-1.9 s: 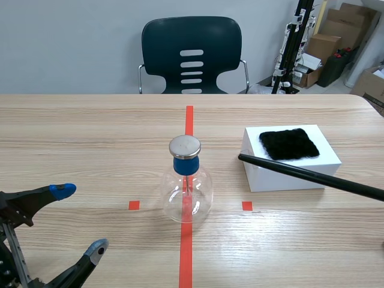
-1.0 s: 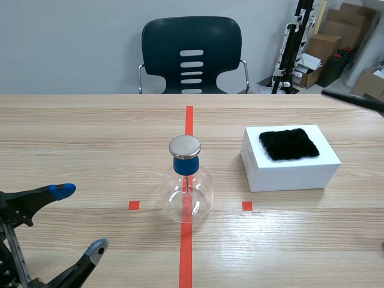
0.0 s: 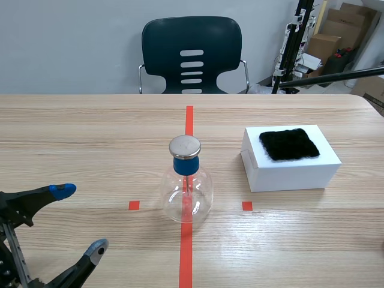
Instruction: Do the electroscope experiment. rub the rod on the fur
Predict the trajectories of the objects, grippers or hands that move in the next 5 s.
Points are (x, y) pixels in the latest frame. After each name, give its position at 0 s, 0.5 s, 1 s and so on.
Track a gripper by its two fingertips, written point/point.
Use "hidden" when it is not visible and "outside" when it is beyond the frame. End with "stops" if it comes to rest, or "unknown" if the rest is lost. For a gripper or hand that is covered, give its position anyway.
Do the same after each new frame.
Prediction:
black rod with red end: (370, 73) (369, 95) (369, 117) (362, 125) (352, 125) (377, 129) (351, 122) (376, 130) (358, 131) (373, 124) (368, 131)

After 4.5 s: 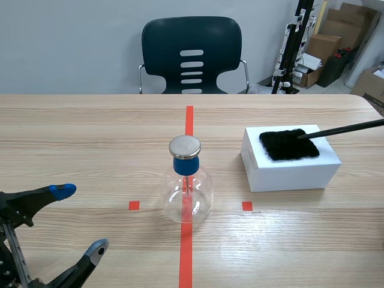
black rod with red end: (373, 124) (368, 131) (371, 134) (373, 133) (378, 109) (358, 121) (318, 168) (277, 178) (271, 180) (267, 182) (263, 185)
robot's right gripper: outside outside outside outside outside outside outside (362, 182)/(366, 175) (356, 183)/(360, 175) (353, 183)/(357, 176) (350, 185)/(353, 177)

